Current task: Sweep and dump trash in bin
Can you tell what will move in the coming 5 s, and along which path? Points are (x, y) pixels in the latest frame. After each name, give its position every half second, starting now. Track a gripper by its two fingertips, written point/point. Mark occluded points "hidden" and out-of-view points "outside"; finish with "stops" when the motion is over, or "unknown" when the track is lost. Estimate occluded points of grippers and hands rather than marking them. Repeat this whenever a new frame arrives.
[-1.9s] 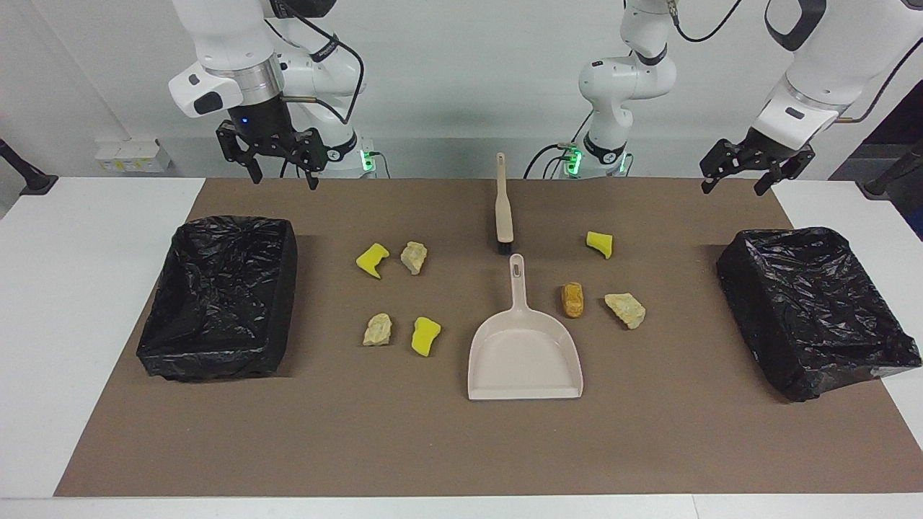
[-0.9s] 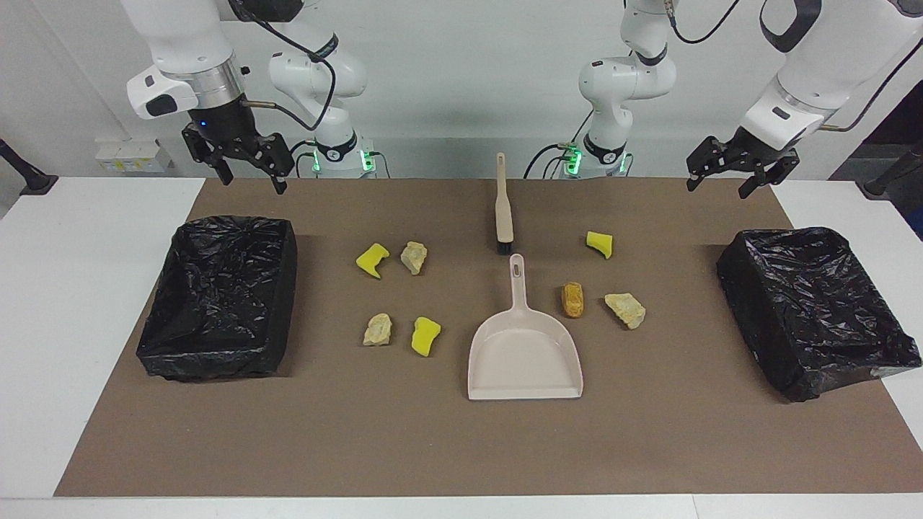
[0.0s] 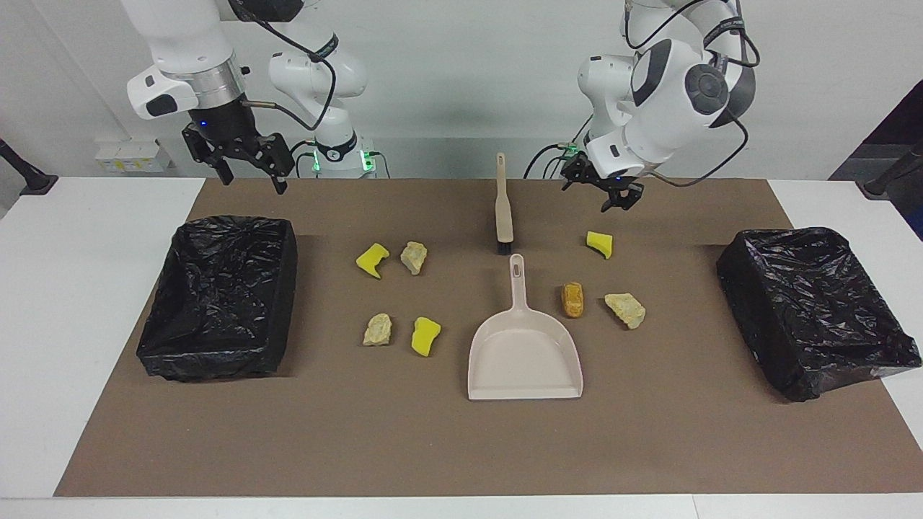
beige hand brush: (503, 209) (503, 209) (503, 209) (503, 209) (493, 209) (510, 211) (563, 221) (657, 269) (662, 297) stops
robot's left gripper: (561, 188)/(597, 207) (509, 184)/(542, 197) (487, 179)/(518, 188) (485, 178)/(507, 182) (495, 179)/(505, 181) (543, 175)/(554, 175) (621, 207)/(632, 208) (658, 241)/(670, 243) (660, 255)/(671, 258) (658, 255)/(669, 258) (655, 249)/(666, 252)
robot's right gripper: (231, 182)/(281, 190) (231, 182)/(281, 190) (230, 182)/(279, 190) (226, 181)/(276, 190) (246, 183)/(297, 190) (333, 227)/(384, 228) (413, 265)/(460, 263) (474, 292)/(517, 291) (505, 296)/(545, 292) (500, 300)/(535, 299) (504, 298)/(518, 297)

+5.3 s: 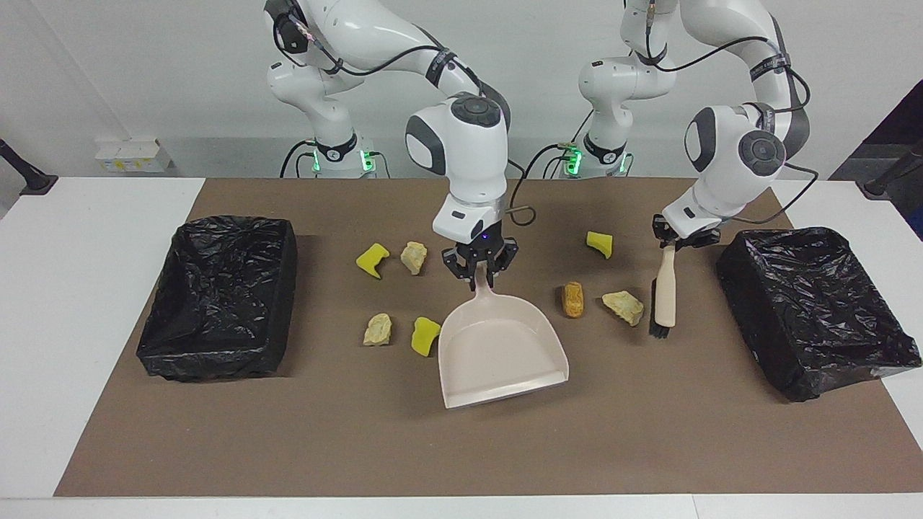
beige hand brush: (665, 290) (675, 291) (665, 291) (640, 289) (584, 282) (541, 270) (537, 267) (558, 256) (610, 232) (615, 225) (607, 228)
beige dustpan: (499, 345) (490, 323) (478, 313) (482, 302) (484, 300) (485, 300) (485, 300) (485, 299) (488, 298) stops
golden brown bread roll: (573, 298) (573, 298) (573, 298) (573, 298) (546, 296) (523, 294) (520, 296) (528, 300) (550, 307) stops
pale bread chunk with striped crust: (623, 307) (623, 307) (623, 307) (612, 304) (566, 296) (530, 288) (524, 289) (546, 295) (606, 307) stops
robot's left gripper: (664, 245)/(675, 248) (670, 249)/(681, 251) (653, 249)/(664, 250) (624, 247)/(635, 246) (576, 240)/(586, 241) (519, 238)/(529, 239) (526, 229)/(536, 230) (561, 210)/(570, 207) (581, 184)/(589, 179) (577, 193)/(584, 187) (572, 222)/(578, 216)
robot's right gripper: (473, 288)/(488, 285) (441, 287)/(449, 278) (435, 291)/(437, 280) (439, 297)/(439, 285) (442, 296)/(441, 284) (442, 295)/(441, 284) (442, 296)/(441, 284) (441, 296)/(441, 285) (447, 297)/(447, 285) stops

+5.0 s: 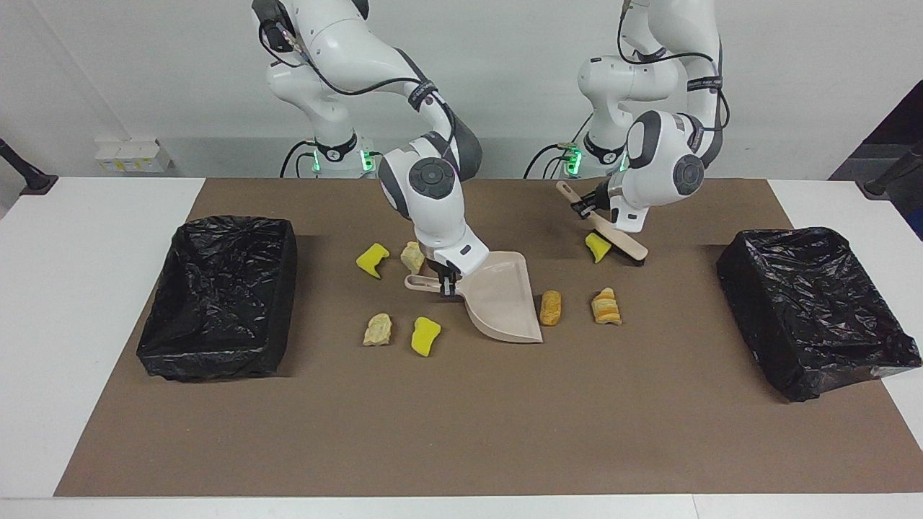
beige hand brush: (607, 228) (591, 251) (586, 268) (600, 275) (609, 286) (553, 279) (541, 277) (553, 266) (544, 244) (524, 228) (522, 228)
beige dustpan: (493, 296) (493, 296) (493, 296) (493, 296) (493, 296) (493, 296) (492, 296) (440, 296) (351, 293) (254, 277) (187, 257)
yellow sponge piece: (597, 247) (577, 270) (566, 288) (571, 288) (571, 288) (525, 279) (505, 275) (457, 273) (374, 270) (279, 256) (212, 235)
golden brown bread roll: (549, 307) (549, 307) (549, 307) (549, 307) (549, 307) (500, 294) (476, 290) (423, 290) (335, 287) (238, 270) (171, 247)
pale bread chunk with striped crust: (606, 307) (601, 317) (597, 324) (597, 324) (596, 324) (539, 317) (514, 316) (463, 317) (372, 317) (267, 300) (196, 278)
robot's left gripper: (571, 223)/(577, 218) (547, 242)/(554, 238) (567, 238)/(576, 234) (601, 250)/(610, 248) (558, 250)/(568, 249) (517, 237)/(526, 237) (528, 243)/(537, 242) (555, 235)/(565, 232) (512, 200)/(521, 198) (505, 189)/(514, 188) (507, 194)/(525, 193)
robot's right gripper: (450, 295)/(450, 283) (451, 295)/(450, 283) (451, 295)/(450, 283) (451, 295)/(450, 283) (451, 295)/(450, 283) (451, 295)/(451, 283) (449, 296)/(449, 284) (403, 301)/(404, 288) (277, 294)/(281, 280) (171, 260)/(178, 248) (115, 245)/(123, 233)

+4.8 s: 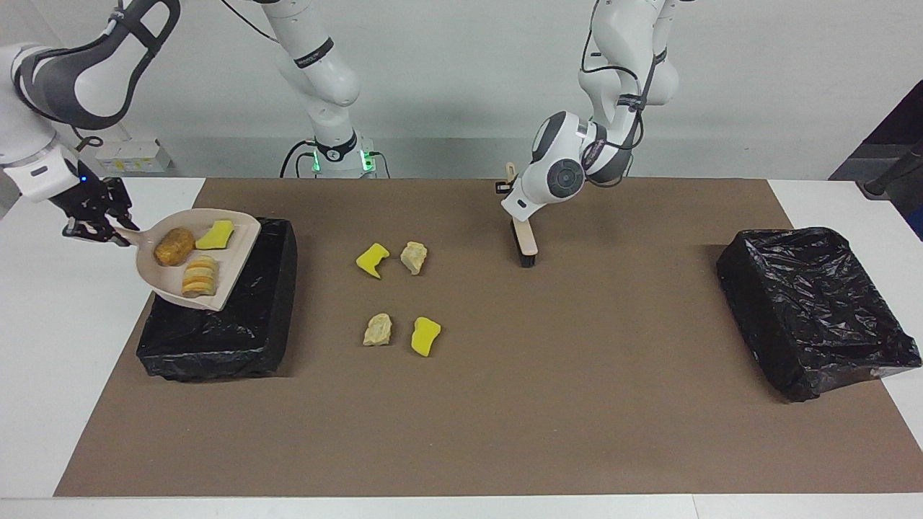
beige dustpan: (190, 257) (184, 262) (178, 269) (165, 261) (183, 258) (262, 286) (351, 335) (421, 357) (493, 366) (533, 351) (542, 343)
yellow sponge piece: (215, 235) (211, 240) (222, 256) (248, 266) (249, 267) hidden (249, 267) stops
golden brown bread roll: (175, 247) (171, 250) (197, 265) (255, 282) (257, 281) hidden (255, 281) stops
pale bread chunk with striped crust: (199, 277) (195, 283) (210, 301) (253, 316) (255, 317) hidden (255, 317) stops
robot's left gripper: (507, 191)/(516, 190) (528, 211)/(561, 208) (601, 254)/(638, 251) (651, 261)/(692, 259) (670, 239)/(715, 239) (668, 237)/(715, 235) (672, 238)/(718, 235) (680, 239)/(726, 235) (693, 237)/(739, 231) (695, 233)/(741, 228) (684, 232)/(731, 228)
robot's right gripper: (127, 244)/(134, 232) (115, 249)/(123, 236) (134, 246)/(141, 233) (112, 228)/(120, 214) (164, 217)/(177, 207) (251, 237)/(267, 232) (337, 283)/(354, 281) (446, 314)/(462, 314) (514, 301)/(529, 301) (524, 301)/(538, 300) (530, 295)/(553, 294)

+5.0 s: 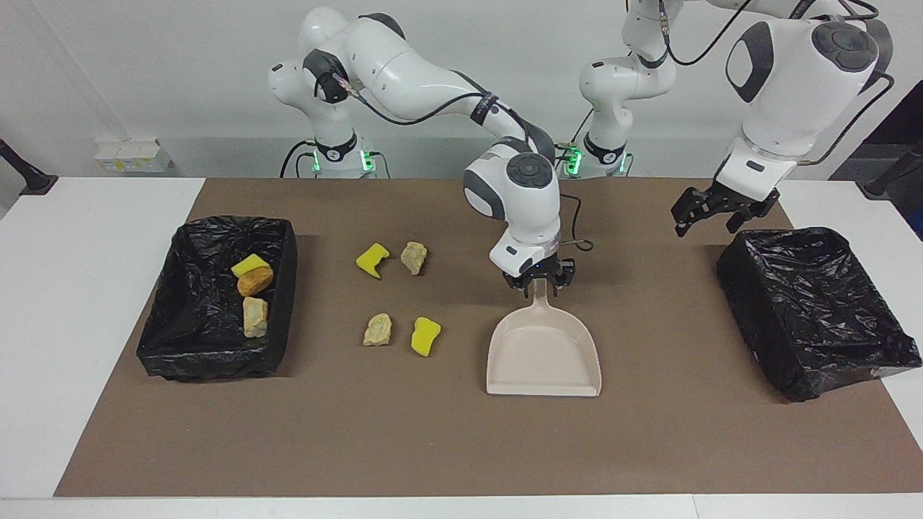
beige dustpan: (542, 343) (542, 343) (542, 343) (542, 343) (542, 343) (542, 343) (540, 344) (535, 350) (559, 369) (613, 368) (623, 345)
robot's left gripper: (683, 232)/(730, 229) (668, 232)/(717, 233) (643, 251)/(692, 256) (586, 276)/(631, 286) (539, 280)/(580, 288) (526, 276)/(560, 283) (529, 277)/(553, 282) (538, 283)/(552, 287) (596, 302)/(610, 308) (658, 311)/(670, 321) (691, 310)/(698, 323)
robot's right gripper: (529, 295)/(553, 294) (487, 302)/(533, 303) (344, 254)/(395, 258) (270, 176)/(324, 182) (279, 163)/(331, 167) (270, 168)/(322, 170) (272, 168)/(324, 169) (290, 166)/(342, 165) (346, 146)/(394, 141) (436, 145)/(476, 143) (490, 179)/(527, 178)

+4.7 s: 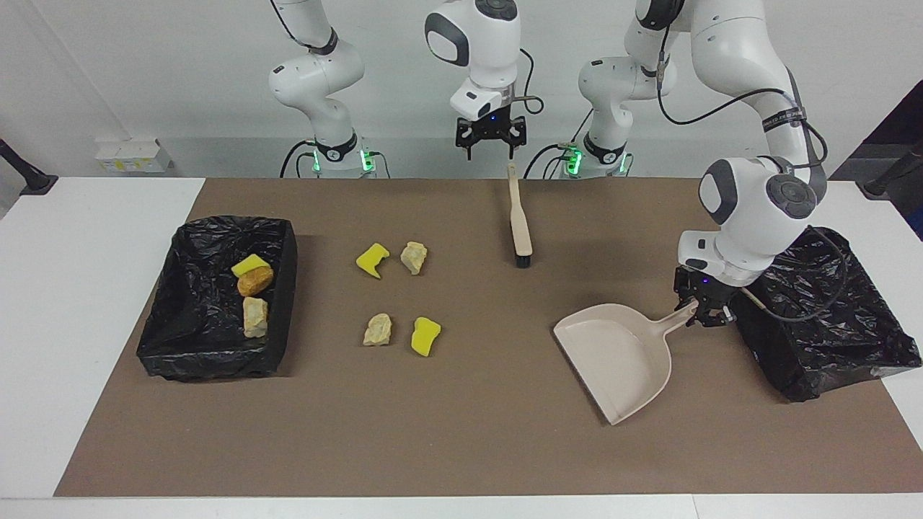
beige hand brush: (519, 222) (519, 222) (518, 222) (511, 222) (490, 226) (404, 222) (370, 229) (360, 234) (411, 237) (466, 237) (475, 243)
beige dustpan: (623, 356) (622, 335) (620, 318) (613, 313) (605, 311) (576, 312) (552, 301) (530, 289) (516, 280) stops
yellow sponge piece: (372, 259) (372, 259) (372, 259) (372, 259) (372, 259) (372, 259) (372, 259) (384, 257) (428, 253) (483, 258) (504, 261)
pale bread chunk with striped crust: (414, 257) (414, 257) (414, 257) (414, 257) (414, 257) (414, 257) (414, 257) (418, 257) (446, 260) (498, 265) (511, 272)
robot's left gripper: (680, 311)/(690, 323) (694, 308)/(699, 321) (685, 305)/(689, 317) (678, 302)/(681, 314) (674, 298)/(677, 311) (639, 295)/(643, 308) (605, 284)/(609, 296) (590, 271)/(594, 283) (571, 257)/(576, 269) stops
robot's right gripper: (471, 158)/(509, 157) (498, 191)/(531, 190) (496, 191)/(524, 191) (507, 192)/(516, 192) (485, 192)/(495, 193) (405, 184)/(416, 186) (356, 194)/(366, 196) (361, 198)/(371, 200) (412, 205)/(422, 206) (466, 202)/(476, 202) (482, 195)/(492, 195)

